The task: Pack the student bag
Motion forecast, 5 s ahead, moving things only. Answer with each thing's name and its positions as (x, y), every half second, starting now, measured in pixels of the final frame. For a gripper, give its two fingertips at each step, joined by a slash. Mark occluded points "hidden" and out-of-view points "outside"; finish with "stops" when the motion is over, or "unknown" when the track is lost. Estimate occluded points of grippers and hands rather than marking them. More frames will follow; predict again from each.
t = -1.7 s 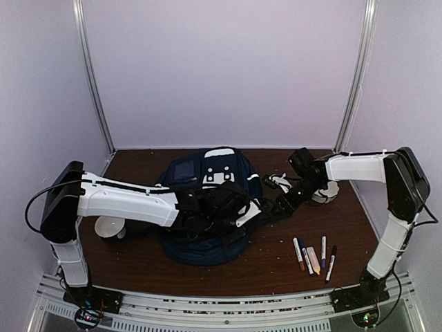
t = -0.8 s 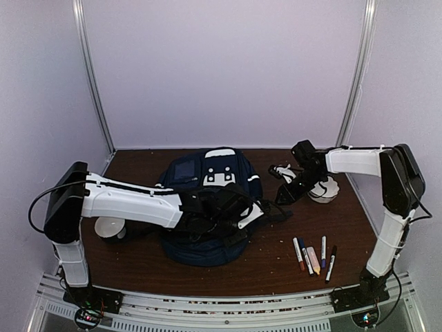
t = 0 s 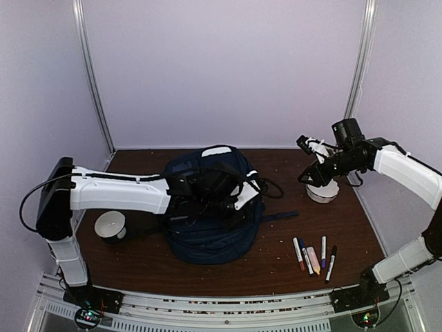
red-capped marker: (298, 254) (298, 254) (298, 254) (298, 254) (298, 254) (298, 254) (297, 254) (291, 254) (285, 253) (283, 250) (283, 244)
robot's left gripper: (243, 205)/(250, 218) (195, 174)/(218, 191) (185, 177)/(210, 190) (181, 177)/(207, 188) (179, 182)/(204, 193) (178, 181)/(204, 192) (178, 177)/(203, 188) (178, 178)/(204, 188) (178, 178)/(203, 189) (185, 184)/(203, 199) (208, 210)/(215, 231)
robot's right gripper: (299, 180)/(305, 173) (313, 217)/(316, 204) (310, 251)/(309, 238) (302, 255)/(300, 241) (301, 255)/(298, 240) (302, 252)/(299, 238) (302, 254)/(297, 240) (292, 259)/(287, 245) (284, 257)/(282, 250) (284, 254)/(283, 252) (282, 243)/(281, 240)

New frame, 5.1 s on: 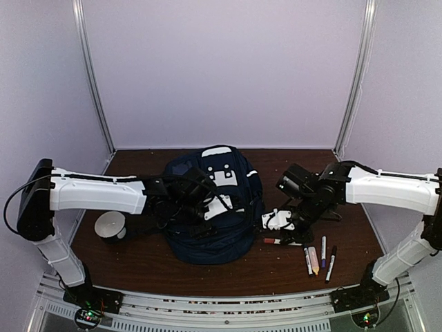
red-capped marker: (283, 242) (283, 240) (259, 217) hidden hidden hidden hidden hidden hidden hidden hidden
robot's left gripper: (211, 212)/(217, 232) (212, 218)/(212, 218) (208, 195)/(208, 196) (208, 188)/(208, 189) (208, 187)/(208, 187) (208, 186)/(208, 187) (207, 186)/(207, 187) stops
robot's right gripper: (282, 243)/(282, 240) (282, 241)/(282, 238) (258, 218)/(257, 215) (224, 206)/(223, 203) (211, 204)/(208, 190) (223, 208)/(222, 193) (290, 241)/(289, 229) (338, 257)/(336, 245) (339, 259)/(333, 251) (336, 262)/(331, 256) (336, 264)/(331, 260)

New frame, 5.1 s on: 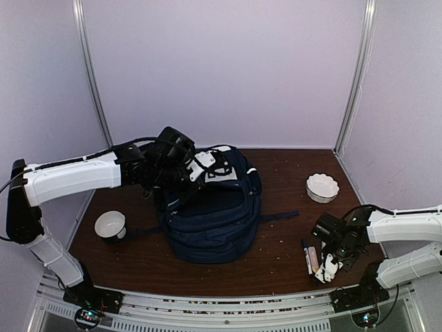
robot's right gripper: (335, 263)/(332, 261) (328, 271)/(326, 270) (284, 242)/(282, 240) (217, 210)/(216, 207) (212, 204)/(210, 194) (216, 206)/(215, 194) (203, 217)/(203, 211) (196, 222)/(196, 220) (204, 213)/(204, 212) (235, 201)/(235, 201) (283, 235)/(282, 229)

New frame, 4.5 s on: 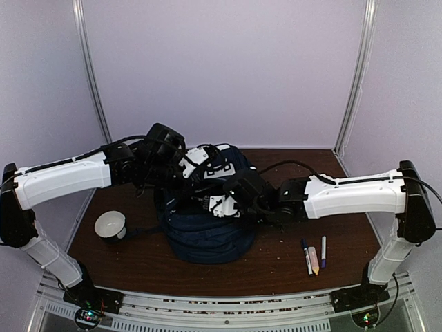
purple-capped marker: (323, 252) (323, 252) (323, 252) (323, 252) (325, 252) (328, 251) (330, 250) (333, 248) (334, 248) (331, 240) hidden
robot's right gripper: (235, 203)/(235, 202) (289, 238)/(289, 233) (330, 257)/(325, 248) (327, 252)/(320, 244) (329, 256)/(322, 249) (333, 251)/(330, 247) (337, 249)/(335, 244) (336, 251)/(334, 244) (336, 250)/(335, 248) (327, 230)/(326, 227) (253, 199)/(253, 195)

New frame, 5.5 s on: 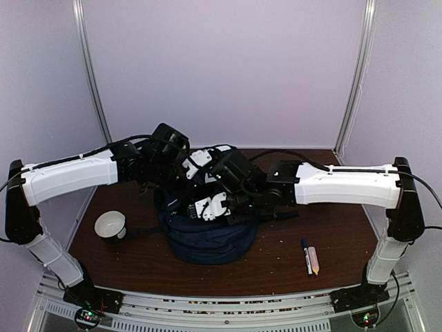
robot's right gripper: (219, 207)/(218, 204) (206, 211)/(205, 208) (208, 206)/(206, 197) (212, 213)/(211, 201) (247, 245)/(245, 232) (300, 248)/(300, 237) (317, 257)/(318, 243) (315, 262)/(314, 246) (308, 268)/(309, 242) (307, 265)/(309, 238) (321, 261)/(325, 234)

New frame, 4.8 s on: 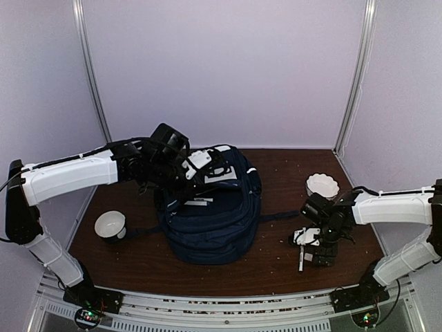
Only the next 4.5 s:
pink pencil-shaped highlighter: (318, 259) (320, 255) (319, 254) (319, 253) (319, 252) (319, 252) (319, 252) (314, 238) (283, 219) hidden
robot's right gripper: (318, 264)/(320, 237) (322, 264)/(325, 240) (317, 257)/(318, 231) (318, 223)/(326, 196) (320, 248)/(322, 234) (319, 257)/(321, 245) (318, 256)/(320, 250) (315, 240)/(316, 234) (281, 221)/(280, 214) (225, 220)/(222, 212)

